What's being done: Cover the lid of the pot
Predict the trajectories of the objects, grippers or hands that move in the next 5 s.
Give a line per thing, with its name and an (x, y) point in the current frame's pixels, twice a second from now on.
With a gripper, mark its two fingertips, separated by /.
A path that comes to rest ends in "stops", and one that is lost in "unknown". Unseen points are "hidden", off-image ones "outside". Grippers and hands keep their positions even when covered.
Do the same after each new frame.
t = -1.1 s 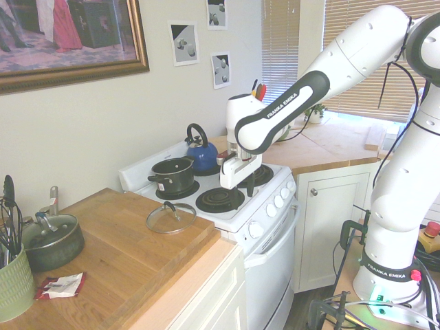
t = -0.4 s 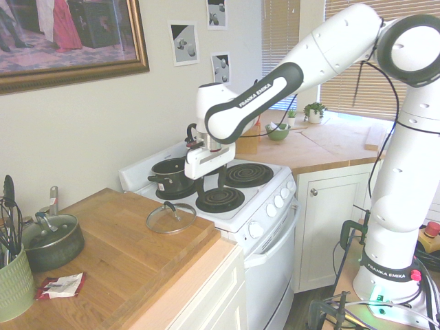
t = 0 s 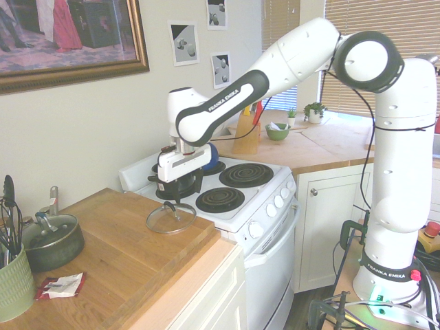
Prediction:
glass pot lid: (171, 217) (171, 217) (171, 217) (171, 217) (170, 212) (166, 195) (168, 181) (171, 168) (172, 161) stops
robot gripper: (178, 204)/(198, 193) (158, 212)/(178, 200) (160, 215)/(179, 204) (164, 213)/(175, 206) (165, 206)/(172, 203) (163, 190)/(169, 187) (164, 175)/(170, 173) (165, 161)/(171, 159) (167, 154)/(172, 152) stops

